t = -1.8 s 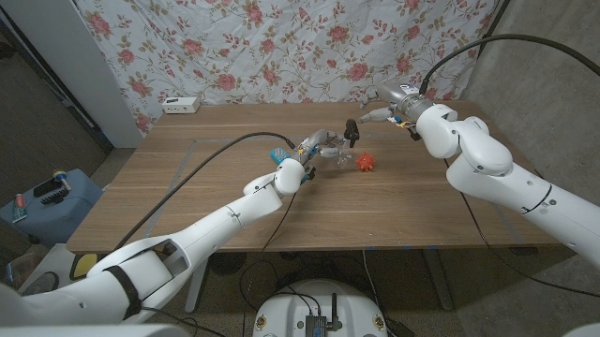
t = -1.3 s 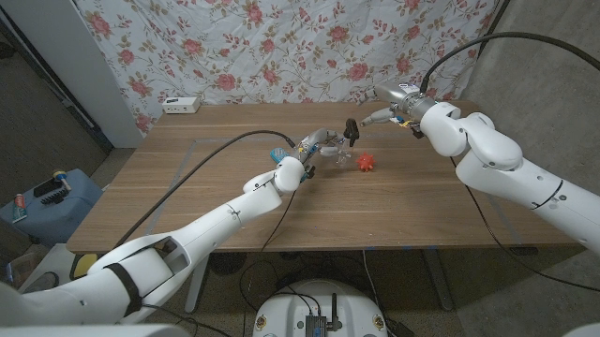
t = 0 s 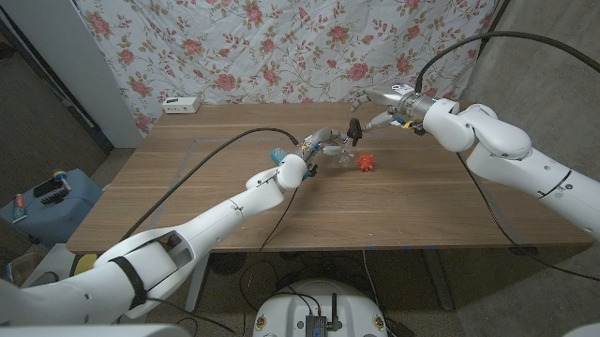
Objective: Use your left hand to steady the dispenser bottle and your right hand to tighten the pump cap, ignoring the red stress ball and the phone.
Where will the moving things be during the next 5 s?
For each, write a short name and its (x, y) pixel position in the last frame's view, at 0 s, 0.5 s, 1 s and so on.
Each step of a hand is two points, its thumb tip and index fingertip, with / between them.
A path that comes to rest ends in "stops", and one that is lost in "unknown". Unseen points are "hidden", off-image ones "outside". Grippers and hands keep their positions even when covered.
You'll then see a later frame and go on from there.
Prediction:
right robot hand: (364, 130)/(352, 111) (364, 132)/(352, 115) (364, 135)/(352, 119) (365, 137)/(352, 122) (364, 138)/(352, 123) (364, 139)/(353, 124) (362, 139)/(356, 124) (361, 139)/(358, 125) (358, 138)/(361, 125) (355, 135)/(363, 124) (353, 132)/(364, 122)

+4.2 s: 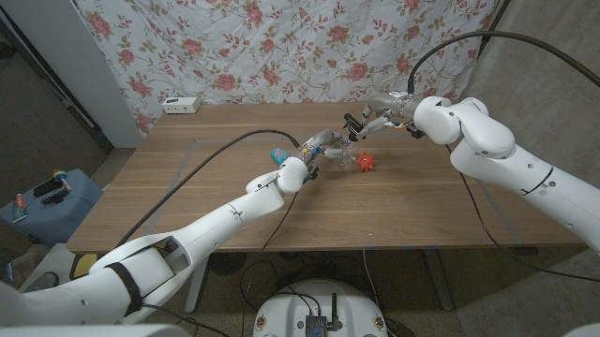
right robot hand: (356, 138)/(362, 125) (353, 134)/(364, 123) (352, 131)/(365, 121) (354, 128)/(367, 119) (355, 125)/(370, 116) (358, 122)/(370, 113) (362, 122)/(366, 112) (367, 122)/(363, 107) (370, 122)/(360, 99) (371, 123)/(356, 98) (370, 125)/(354, 100)

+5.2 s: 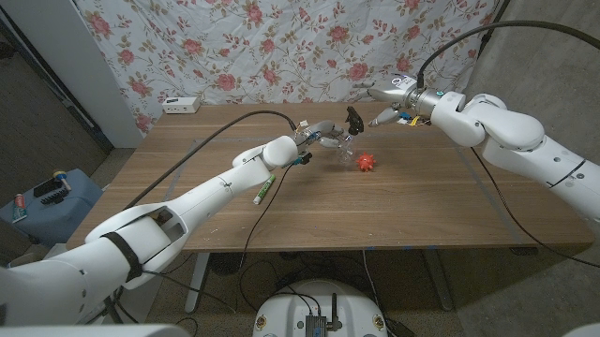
black trigger pump cap: (354, 122) (357, 122) (358, 124) (360, 125) (361, 127) (362, 128) stops
right robot hand: (369, 125)/(352, 101) (370, 128)/(351, 106) (371, 129)/(351, 109) (372, 131)/(352, 113) (372, 132)/(353, 116) (371, 133)/(355, 117) (372, 134)/(356, 119) (372, 135)/(359, 121) (371, 135)/(361, 122) (369, 133)/(363, 123) (365, 133)/(367, 121)

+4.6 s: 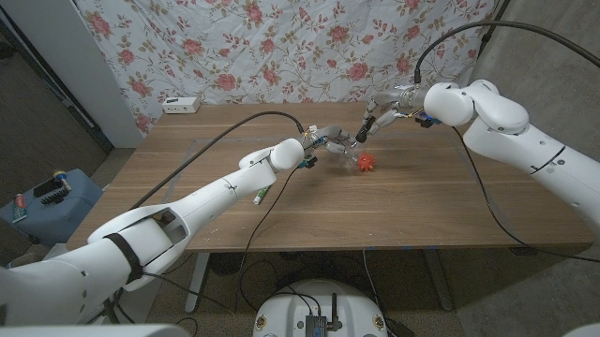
right robot hand: (368, 133)/(364, 123) (364, 134)/(367, 121) (360, 132)/(371, 118) (358, 130)/(373, 116) (357, 128)/(373, 115) (355, 126)/(374, 114) (357, 124)/(374, 112) (358, 124)/(374, 112) (359, 124)/(375, 112) (356, 121)/(374, 111) (354, 122)/(372, 110)

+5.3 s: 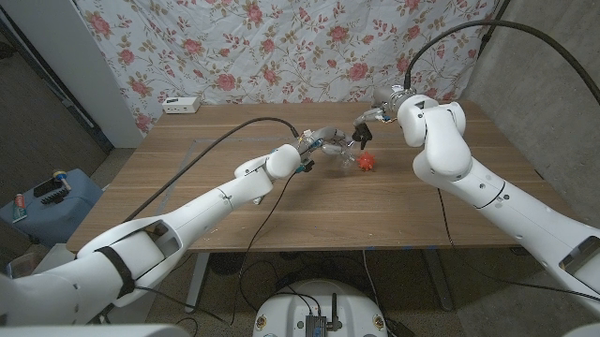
right robot hand: (354, 124)/(371, 109) (359, 122)/(371, 104) (364, 120)/(370, 99) (369, 119)/(368, 95) (371, 120)/(361, 99) (372, 123)/(359, 103) (372, 128)/(357, 108) (372, 131)/(355, 113) (372, 133)/(354, 116) (372, 135)/(353, 118) (373, 137)/(353, 121)

